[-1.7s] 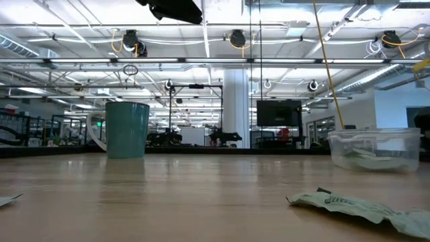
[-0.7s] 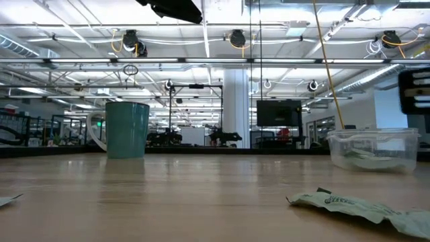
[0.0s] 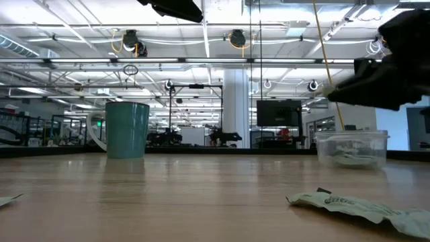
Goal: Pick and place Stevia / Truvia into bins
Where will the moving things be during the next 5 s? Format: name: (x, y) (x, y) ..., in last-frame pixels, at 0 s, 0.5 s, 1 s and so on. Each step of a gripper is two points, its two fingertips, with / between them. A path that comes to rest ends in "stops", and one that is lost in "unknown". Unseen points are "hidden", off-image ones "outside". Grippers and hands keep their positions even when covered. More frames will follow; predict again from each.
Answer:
green Stevia packet: (328, 91) (326, 95) (324, 99) (332, 122) (344, 152) stops
green Stevia packet: (5, 200) (5, 200) (5, 200) (5, 200) (5, 200) (5, 200) (5, 200) (5, 200) (4, 200) (3, 199) (43, 198)
robot's left gripper: (201, 19)/(199, 16) (201, 19)/(199, 16) (201, 18)/(199, 15) (201, 17)/(198, 13) (201, 18)/(198, 13) (191, 20)/(189, 13) outside outside (49, 177)/outside (45, 142)/outside (29, 202)/outside
robot's right gripper: (329, 97)/(326, 95) (327, 116)/(325, 115) (326, 115)/(324, 114) (324, 110)/(321, 110) (335, 123)/(327, 119) (345, 20)/(324, 33) outside/(300, 3) outside outside outside outside

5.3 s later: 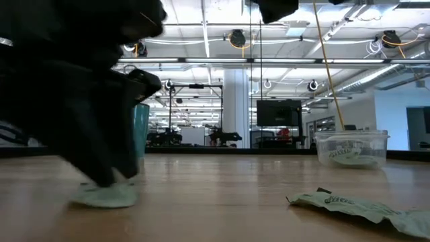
green Stevia packet: (104, 195) (146, 186) (187, 177) (204, 173) (204, 173) (204, 173) (206, 171) (207, 168) (207, 168) (208, 159) (249, 136)
robot's left gripper: (120, 182)/(97, 191) (180, 169)/(176, 173) (192, 168)/(194, 168) (197, 168)/(200, 166) (198, 180)/(201, 180) (197, 175)/(197, 180) (194, 142)/(194, 146) (192, 162)/(192, 167) (186, 174)/(185, 181) (185, 176)/(184, 183) (189, 152)/(188, 157)
robot's right gripper: outside (257, 92)/(235, 94) (236, 167)/(222, 150) (238, 174)/(226, 160) (242, 175)/(226, 162) (238, 174)/(224, 161) (237, 173)/(223, 160) (236, 172)/(222, 160) (234, 177)/(222, 164) (226, 166)/(226, 165) (220, 128)/(220, 128)

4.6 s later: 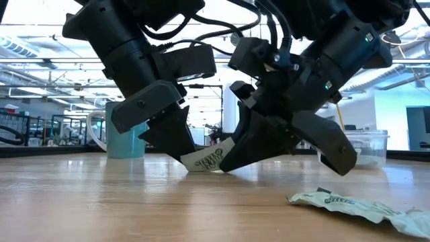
green Stevia packet: (208, 157) (259, 131) (310, 105) (336, 127) (339, 149) stops
robot's left gripper: (185, 176)/(184, 183) (194, 136)/(194, 140) (190, 100)/(190, 99) (190, 101)/(190, 100) (191, 100)/(189, 100) (191, 100)/(189, 100) (195, 97)/(193, 96) (196, 96)/(194, 96) (198, 96)/(197, 95) (200, 97)/(200, 96) (203, 99)/(203, 99)
robot's right gripper: (225, 165)/(225, 165) (221, 120)/(221, 120) (308, 81)/(308, 81) (356, 122)/(356, 121) (347, 79)/(343, 86) outside outside outside outside outside outside

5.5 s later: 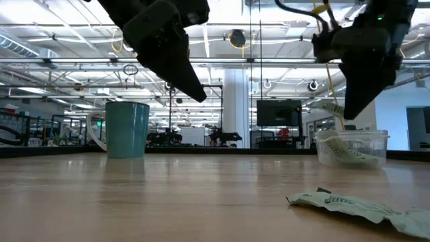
green Stevia packet: (330, 109) (343, 151) (343, 151) (343, 151) (343, 151) (343, 151) hidden hidden (343, 151) stops
crumpled green Stevia packet: (363, 211) (363, 211) (363, 211) (363, 211) (363, 211) (361, 209) (361, 209) (335, 192) (292, 138) (332, 109) (347, 149)
robot's left gripper: (202, 99)/(203, 99) (202, 100)/(201, 99) (186, 86)/(171, 82) (129, 113)/(111, 111) (98, 113)/(78, 107) (102, 110)/(82, 104) (103, 109)/(83, 103) (104, 109)/(83, 103) (104, 108)/(82, 104) (105, 108)/(82, 104) (126, 108)/(107, 108)
robot's right gripper: (350, 116)/(350, 116) (346, 120)/(349, 121) (289, 33)/(281, 44) (322, 72)/(293, 85) (424, 78)/(307, 101) (369, 223)/(281, 190) (355, 237)/(288, 204) (279, 194)/(259, 185) (250, 135)/(248, 134) (325, 74)/(325, 74) (326, 92)/(324, 92)

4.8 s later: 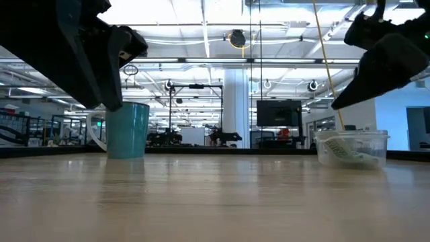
robot's left gripper: (115, 107)/(94, 105) (129, 118)/(116, 120) (120, 45)/(112, 39) (99, 6)/outside (91, 25)/(80, 16) (87, 23)/(75, 14) (91, 41)/(79, 33) (92, 50)/(81, 42) stops
robot's right gripper: (334, 103)/(333, 104) (317, 33)/(315, 37) (326, 21)/(323, 27) outside/(353, 12) (381, 17)/(363, 28) (394, 13)/(374, 25) (391, 25)/(372, 36) (391, 29)/(371, 41) stops

